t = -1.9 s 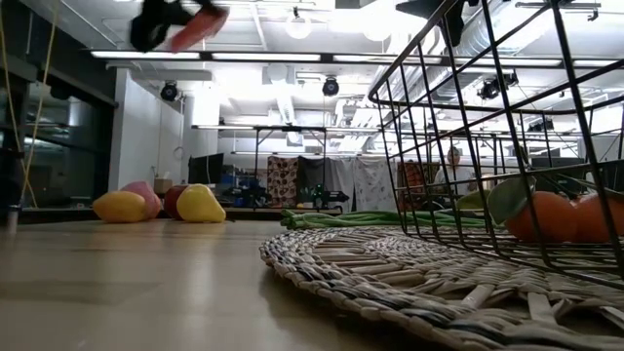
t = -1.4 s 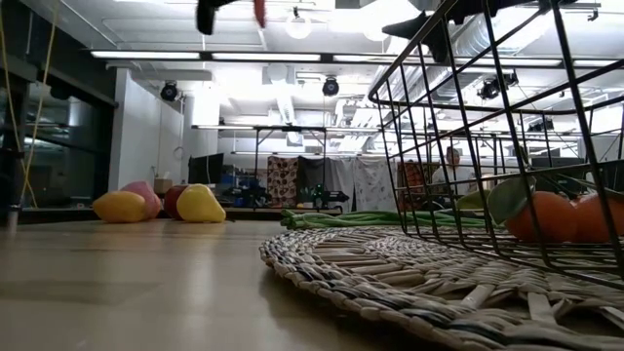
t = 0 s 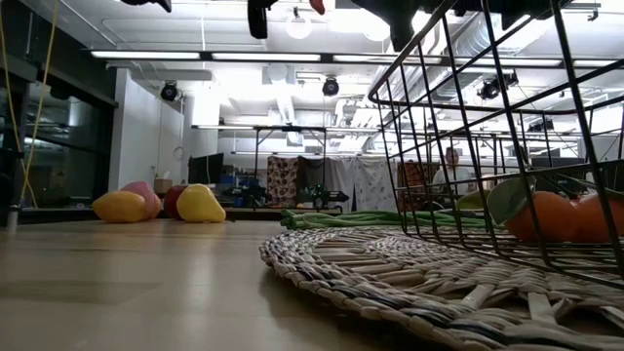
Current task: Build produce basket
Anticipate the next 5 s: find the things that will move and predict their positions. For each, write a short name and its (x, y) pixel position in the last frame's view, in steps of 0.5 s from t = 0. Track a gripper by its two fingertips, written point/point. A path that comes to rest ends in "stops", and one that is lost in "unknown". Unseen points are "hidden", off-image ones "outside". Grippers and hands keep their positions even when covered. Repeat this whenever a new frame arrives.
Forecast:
orange carrot: (317, 2) (315, 2) (312, 2) (311, 2) (365, 4) (434, 3) hidden hidden hidden hidden (551, 157)
robot's right gripper: outside outside/(313, 0) outside outside outside outside outside outside outside (525, 102)/(537, 115) (501, 170)/(527, 187)

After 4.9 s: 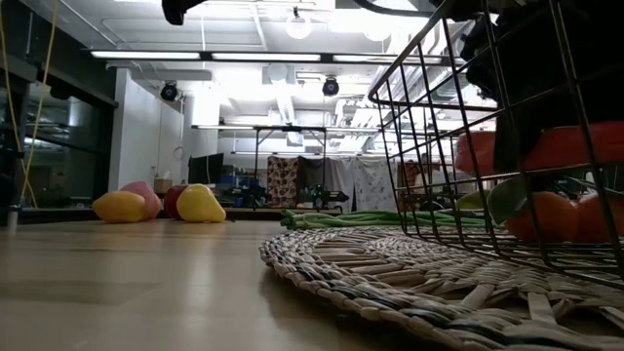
orange carrot: (554, 149) (539, 189) (525, 229) stops
robot's left gripper: outside outside outside outside outside outside outside (241, 58)/(253, 37) (144, 154)/(164, 161) (120, 178)/(139, 187) (119, 189)/(140, 198)
robot's right gripper: (516, 170)/(540, 187) (474, 161)/(521, 196) (484, 54)/(525, 107) outside/(433, 16) (434, 32)/(433, 66) (405, 9)/(405, 43) outside/(380, 15) outside/(384, 29) (380, 14)/(388, 44) (380, 17)/(389, 46) (381, 20)/(390, 49)

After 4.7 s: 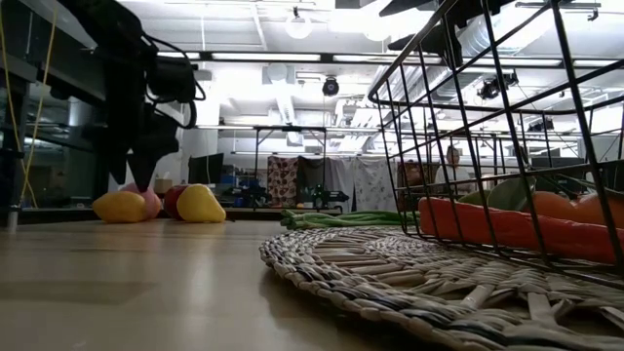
yellow-orange mango: (120, 207) (120, 205) (121, 203) (121, 201) (164, 106) (207, 11) (208, 11) hidden hidden hidden (606, 41)
robot's left gripper: (121, 182)/(142, 190) (125, 198)/(146, 208) (114, 209)/(133, 221) (118, 204)/(131, 210) (203, 110)/(215, 94) (222, 24)/outside (231, 12)/outside outside outside (621, 4)/outside (608, 91)/outside
robot's right gripper: (380, 17)/(389, 46) (382, 22)/(391, 51) (382, 23)/(391, 51) (382, 23)/(391, 52) (382, 20)/(390, 50) (382, 16)/(388, 45) (384, 4)/(389, 37) outside outside outside outside

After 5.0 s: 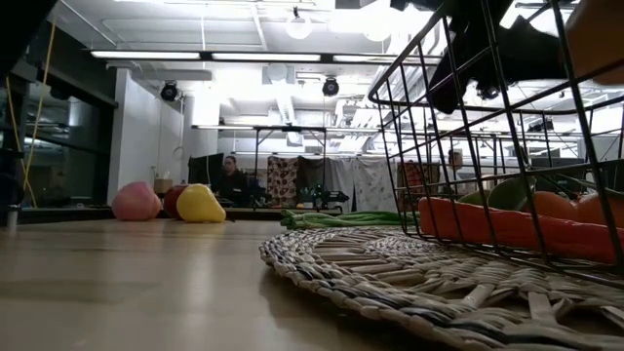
yellow-orange mango: (606, 41) (597, 93) (588, 144) (579, 196) stops
bunch of long green beans: (380, 220) (380, 220) (380, 220) (380, 220) (380, 220) (380, 220) (380, 220) (380, 220) (380, 220) (380, 220) (374, 208)
robot's left gripper: (608, 91)/outside (595, 100)/outside (469, 34)/outside outside outside outside (242, 33)/(263, 4) (276, 181)/(305, 171) (283, 223)/(312, 217) (284, 227)/(304, 228) (296, 211)/(297, 211)

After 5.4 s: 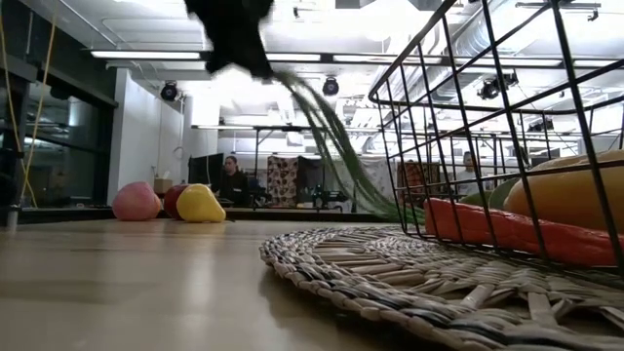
bunch of long green beans: (347, 161) (345, 146) (344, 131) (342, 119) (344, 116) (347, 110) (335, 87) (329, 61) (329, 57) (334, 53) (348, 53)
robot's left gripper: (268, 77)/(269, 75) outside outside outside outside outside outside outside outside outside outside
robot's right gripper: outside outside/(373, 1) outside/(344, 7) outside/(343, 16) (330, 20)/(350, 45) (300, 59)/(329, 70) (283, 59)/(311, 76) (271, 37)/(295, 67) (271, 36)/(289, 61) (288, 39)/(291, 43) (299, 39)/(299, 40)

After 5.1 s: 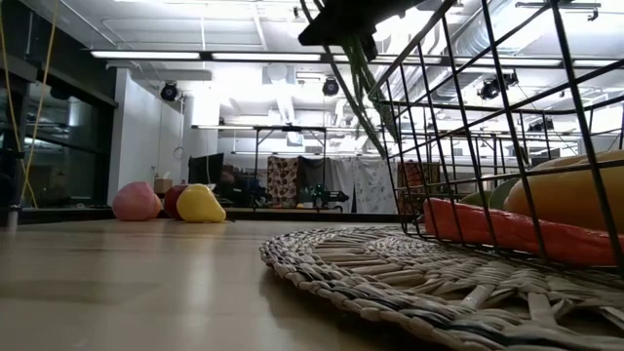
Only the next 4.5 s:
bunch of long green beans: (351, 53) (344, 55) (332, 58) (330, 55) (409, 23) (536, 11) (608, 13) (586, 24) (572, 15) (548, 16)
robot's right gripper: (301, 40)/(302, 41) (298, 40)/(304, 50) (297, 37)/(306, 51) (299, 39)/(299, 40) outside outside outside outside outside outside

